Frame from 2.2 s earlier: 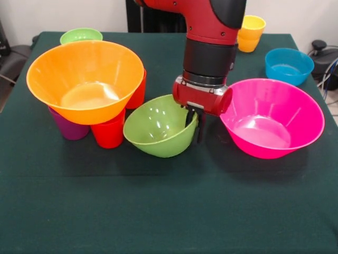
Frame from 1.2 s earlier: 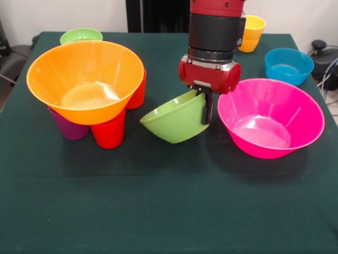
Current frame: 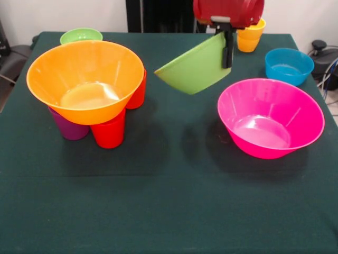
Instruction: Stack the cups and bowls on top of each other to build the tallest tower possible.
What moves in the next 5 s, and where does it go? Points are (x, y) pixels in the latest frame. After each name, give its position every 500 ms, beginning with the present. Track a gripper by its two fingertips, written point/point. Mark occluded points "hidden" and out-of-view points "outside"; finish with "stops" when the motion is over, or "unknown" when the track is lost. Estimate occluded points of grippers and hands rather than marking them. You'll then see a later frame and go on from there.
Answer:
large green bowl: (194, 65) (202, 40) (199, 15) (189, 1) hidden (78, 2) (71, 7) (71, 18) (74, 29) (80, 41) (61, 57)
gripper: (216, 86)/(216, 86) (227, 56)/(227, 56) (238, 28)/(238, 28) outside outside outside outside (89, 14)/(89, 14) (91, 32)/(91, 32) (102, 40)/(102, 40) (96, 58)/(96, 58)

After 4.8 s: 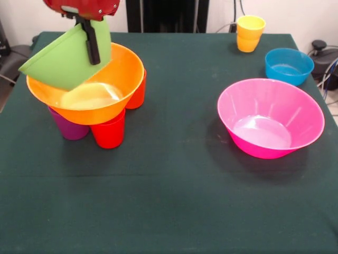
large green bowl: (67, 54) (53, 62) (68, 122) (30, 205) hidden hidden hidden hidden hidden hidden hidden
large yellow-orange bowl: (85, 83) (85, 83) (70, 113) (45, 154) (34, 168) (31, 166) stops
purple cup: (69, 117) (69, 117) hidden (54, 134) hidden hidden hidden hidden hidden hidden hidden
red cup: (107, 125) (107, 125) hidden (84, 145) (82, 143) (80, 142) stops
gripper: (92, 62)/(92, 62) (78, 70)/(78, 70) (87, 71)/(68, 65) (83, 65)/(64, 59) (77, 55)/(57, 49) (76, 53)/(55, 47) (81, 54)/(60, 48) (106, 63)/(83, 58) (133, 74)/(109, 70) (139, 76)/(116, 71) (134, 75)/(112, 70)

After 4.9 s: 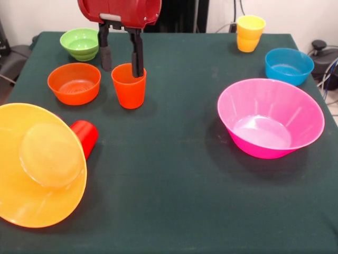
gripper: (134, 76)/(112, 70) (141, 75)/(119, 69) (159, 73)/(137, 68) (159, 73)/(137, 67) (150, 73)/(129, 67) (153, 76)/(132, 70) (152, 80)/(132, 73) (151, 81)/(131, 74) (153, 81)/(133, 74) (154, 78)/(136, 71) (149, 78)/(131, 71)

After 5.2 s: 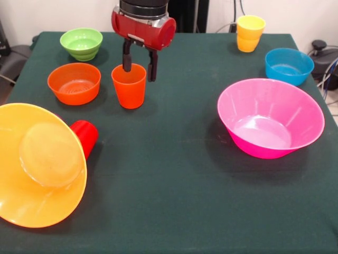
gripper: (149, 80)/(131, 72) (150, 88)/(133, 80) (153, 93)/(136, 85) (159, 100)/(143, 92) (158, 100)/(143, 92) (155, 89)/(140, 81) (152, 77)/(136, 69) (151, 72)/(135, 64) (154, 69)/(138, 61) (156, 73)/(141, 65) (153, 77)/(139, 69)

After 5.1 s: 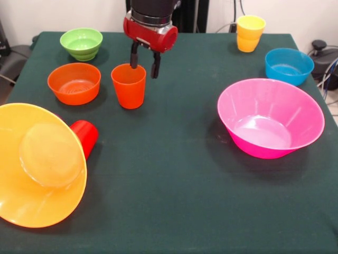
gripper: (151, 77)/(136, 69) (137, 76)/(123, 68) (133, 83)/(120, 75) (131, 88)/(118, 81) (133, 90)/(120, 82) (133, 90)/(120, 82) (133, 90)/(120, 82) (133, 90)/(120, 82) (133, 85)/(120, 77) (133, 66)/(119, 58) (133, 61)/(118, 53)

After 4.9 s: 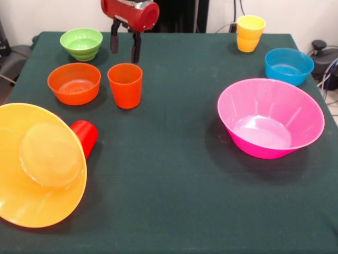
orange cup: (125, 86) (125, 86) (125, 86) (125, 86) (125, 86) (128, 86) (132, 85) (129, 80) (126, 76) (130, 60) (141, 52)
gripper: (133, 61)/(118, 53) (137, 62)/(122, 55) (142, 68)/(127, 61) (144, 79)/(129, 72) (151, 88)/(136, 80) (155, 91)/(141, 84) (154, 91)/(141, 84) (141, 85)/(141, 85) (138, 83)/(138, 83) (145, 64)/(145, 64) (160, 56)/(160, 56)

